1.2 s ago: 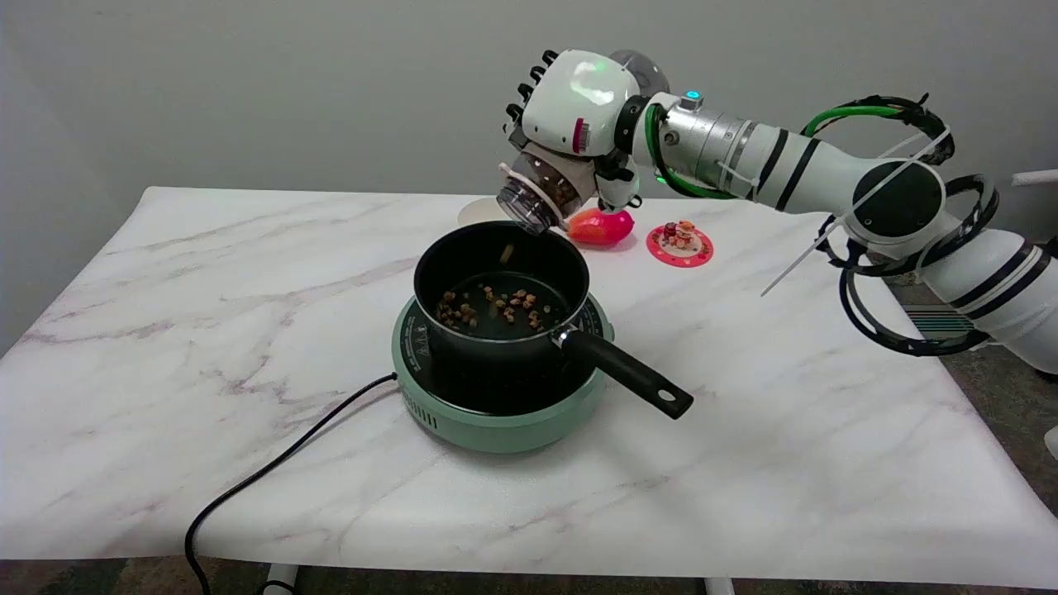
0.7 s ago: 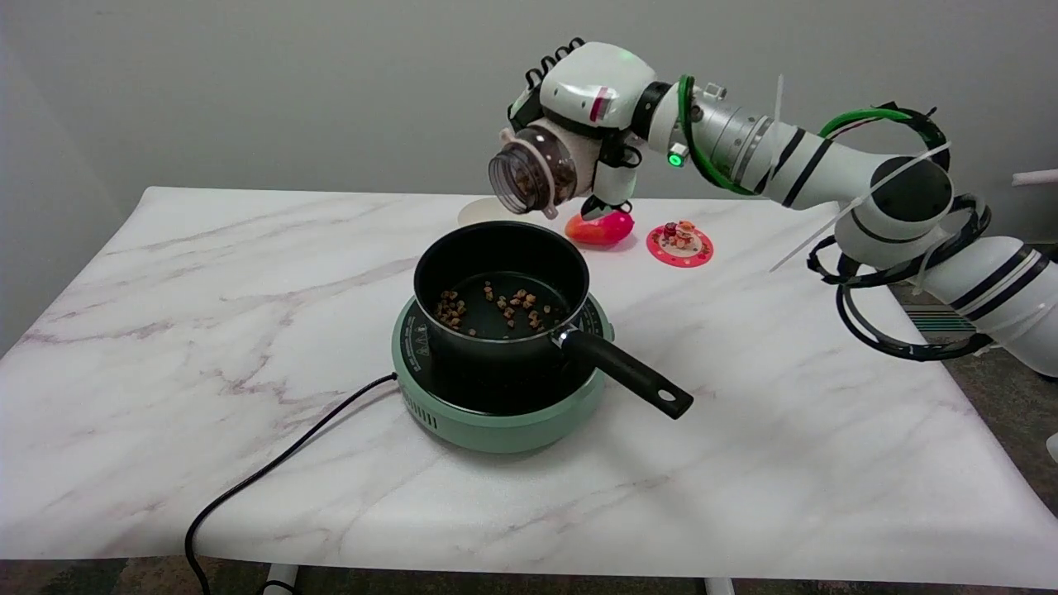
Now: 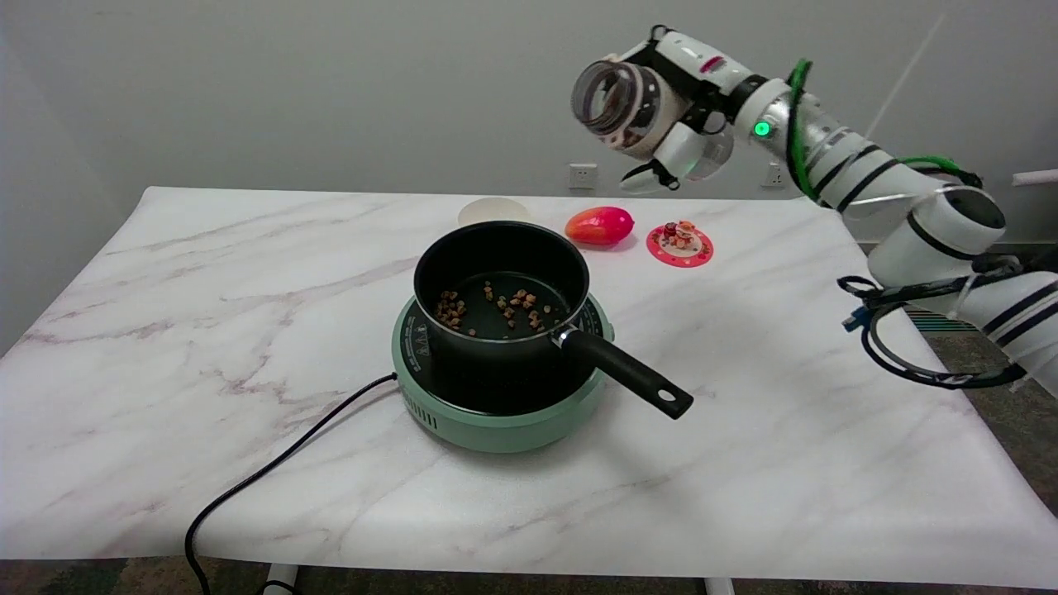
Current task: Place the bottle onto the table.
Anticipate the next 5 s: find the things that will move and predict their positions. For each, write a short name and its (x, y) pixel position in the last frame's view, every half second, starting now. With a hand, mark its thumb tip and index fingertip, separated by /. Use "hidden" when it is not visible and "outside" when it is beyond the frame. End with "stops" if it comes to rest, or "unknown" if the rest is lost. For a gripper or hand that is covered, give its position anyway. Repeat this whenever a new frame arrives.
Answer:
clear bottle with beige sleeve: (651, 122) (733, 146) (775, 182) (802, 218) (788, 237) (777, 245) (776, 251) (781, 258) (787, 262) (793, 266) (798, 269)
white five-fingered robot hand: (623, 187)/(607, 68) (689, 197)/(690, 115) (730, 216)/(736, 157) (757, 236)/(768, 190) (743, 253)/(760, 204) (729, 263)/(749, 213) (727, 267)/(747, 218) (745, 272)/(749, 230) (754, 281)/(758, 226) (761, 291)/(769, 218) (767, 301)/(780, 210)

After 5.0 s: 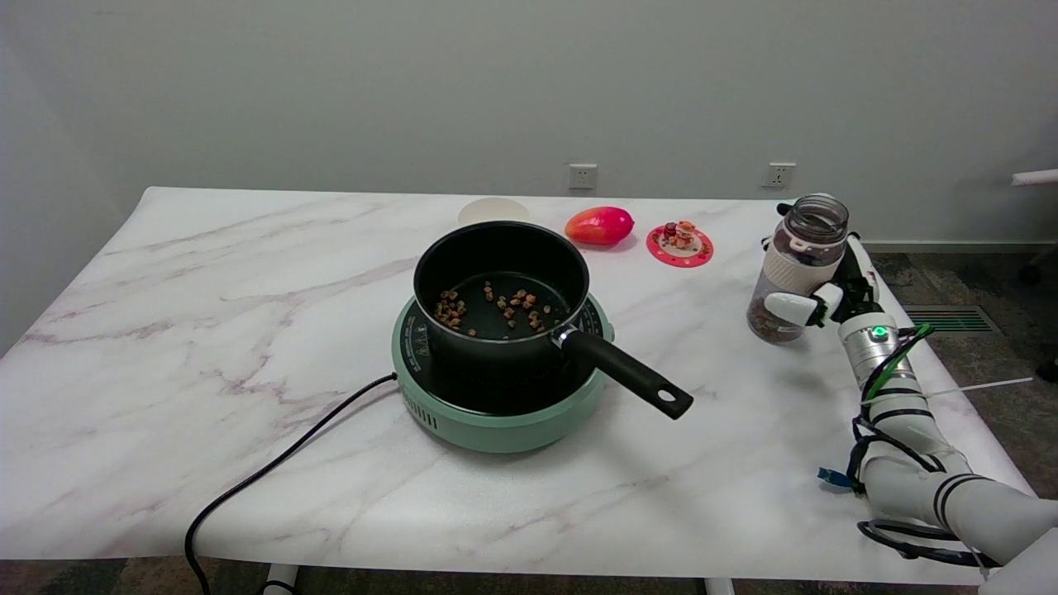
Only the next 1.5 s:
white five-fingered robot hand: (767, 301)/(780, 210) (790, 318)/(807, 212) (816, 330)/(837, 222) (882, 335)/(907, 245)

